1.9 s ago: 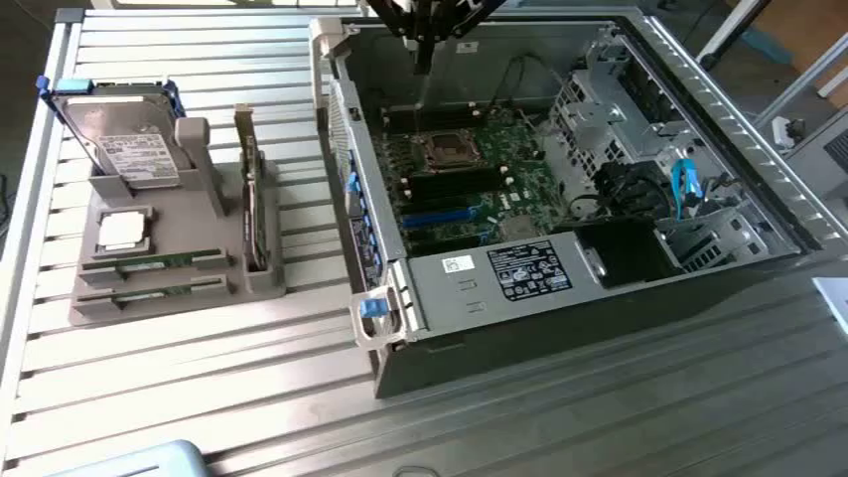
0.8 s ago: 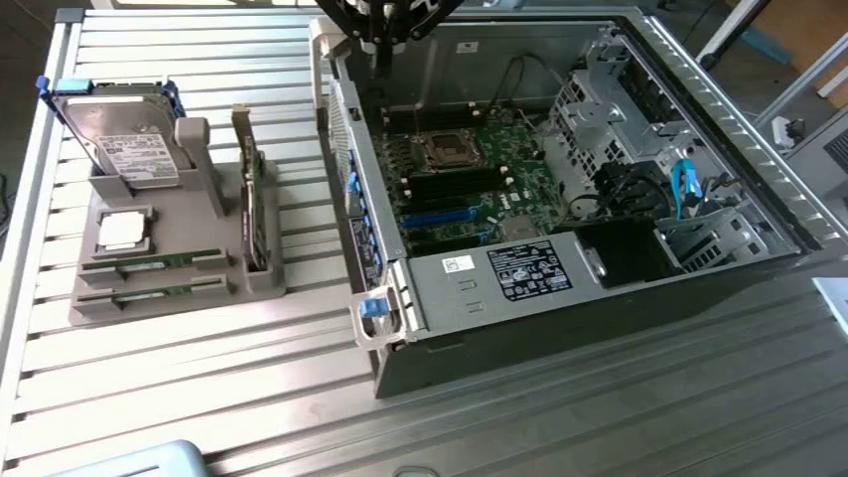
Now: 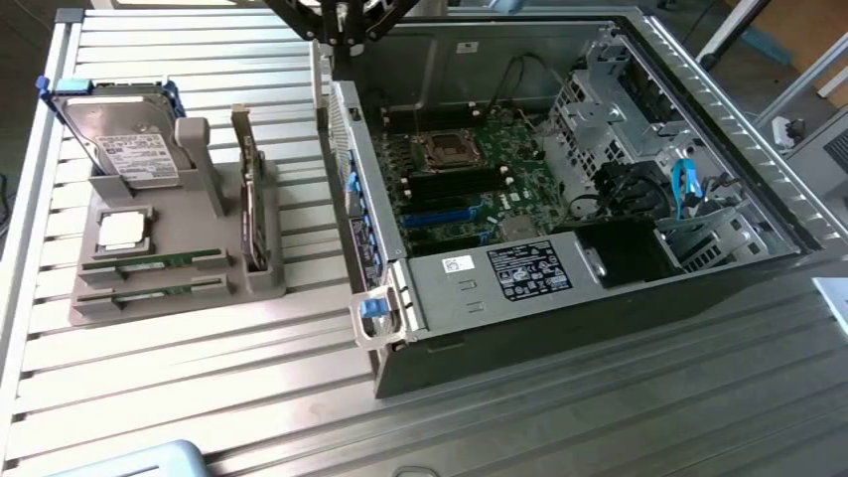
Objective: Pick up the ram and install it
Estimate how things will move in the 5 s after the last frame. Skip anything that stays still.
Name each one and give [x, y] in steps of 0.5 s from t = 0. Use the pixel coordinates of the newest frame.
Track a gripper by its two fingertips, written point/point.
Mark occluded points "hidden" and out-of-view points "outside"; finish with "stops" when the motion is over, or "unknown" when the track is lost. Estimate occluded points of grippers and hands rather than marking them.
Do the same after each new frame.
gripper: [344, 71]/[344, 71] [318, 73]/[318, 73] [293, 74]/[292, 74] [261, 76]/[260, 76] [224, 77]/[223, 78] [189, 79]/[188, 79] [145, 82]/[144, 82] [141, 83]/[141, 83] [139, 95]/[139, 95] [137, 111]/[136, 111] [133, 131]/[132, 132]

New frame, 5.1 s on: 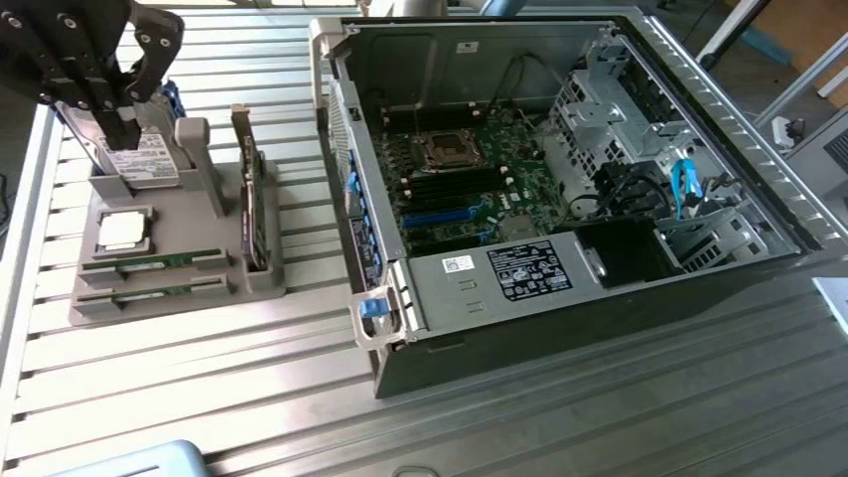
gripper: [131, 137]/[130, 138] [127, 156]/[126, 156] [121, 179]/[120, 179] [121, 182]/[120, 182] [120, 182]/[120, 182] [120, 182]/[120, 182] [122, 182]/[121, 182] [126, 181]/[125, 181] [130, 180]/[129, 180] stops

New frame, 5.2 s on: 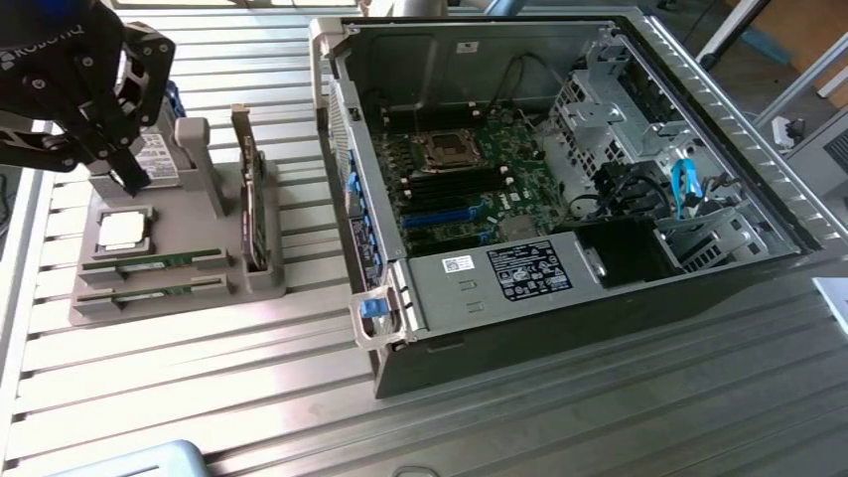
gripper: [137, 177]/[136, 177] [138, 176]/[137, 177] [140, 175]/[139, 175] [141, 174]/[140, 175] [142, 173]/[142, 173] [143, 172]/[142, 172] [143, 171]/[143, 171] [143, 170]/[143, 170] [144, 169]/[143, 169] [130, 172]/[130, 172] [109, 175]/[109, 176]

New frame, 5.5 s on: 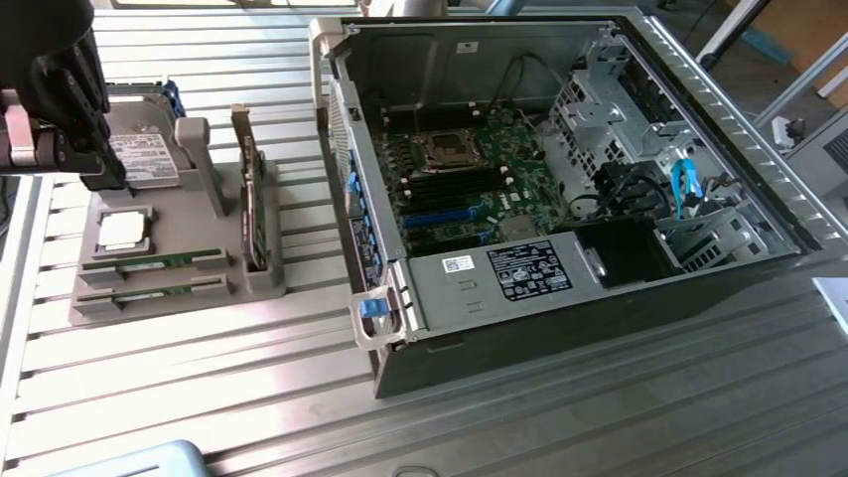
gripper: [109, 175]/[109, 176] [109, 176]/[109, 177] [110, 179]/[110, 180] [114, 188]/[114, 188] [117, 196]/[117, 196] [120, 204]/[120, 205] [120, 204]/[120, 205] [120, 196]/[120, 213] [120, 191]/[120, 218] [123, 197]/[123, 224] [127, 206]/[126, 233]

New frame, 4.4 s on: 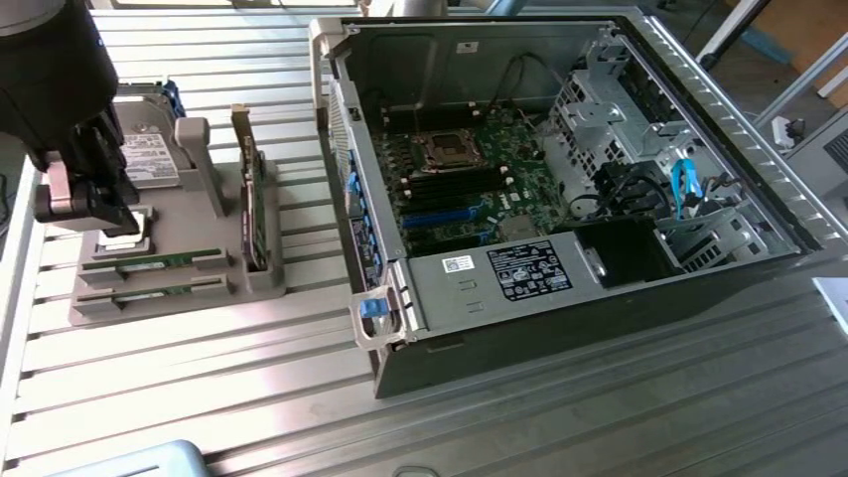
gripper: [123, 195]/[122, 222] [126, 205]/[126, 231] [127, 211]/[127, 237] [129, 218]/[129, 244] [131, 226]/[131, 252] [133, 233]/[133, 258] [139, 243]/[139, 268] [143, 251]/[144, 275] [147, 257]/[147, 280] [150, 263]/[151, 286] [154, 269]/[155, 292]

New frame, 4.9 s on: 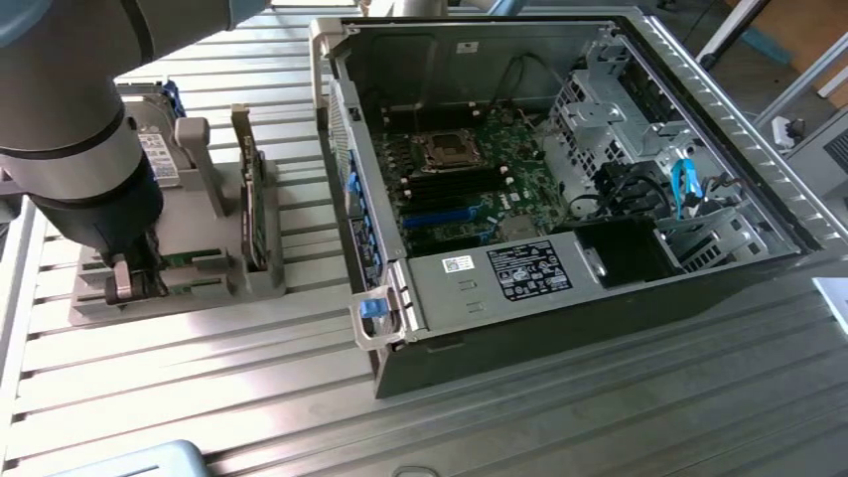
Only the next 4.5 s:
gripper: [153, 268]/[154, 291] [155, 272]/[157, 295] [157, 275]/[158, 297] [157, 277]/[158, 300] [163, 277]/[164, 300] stops

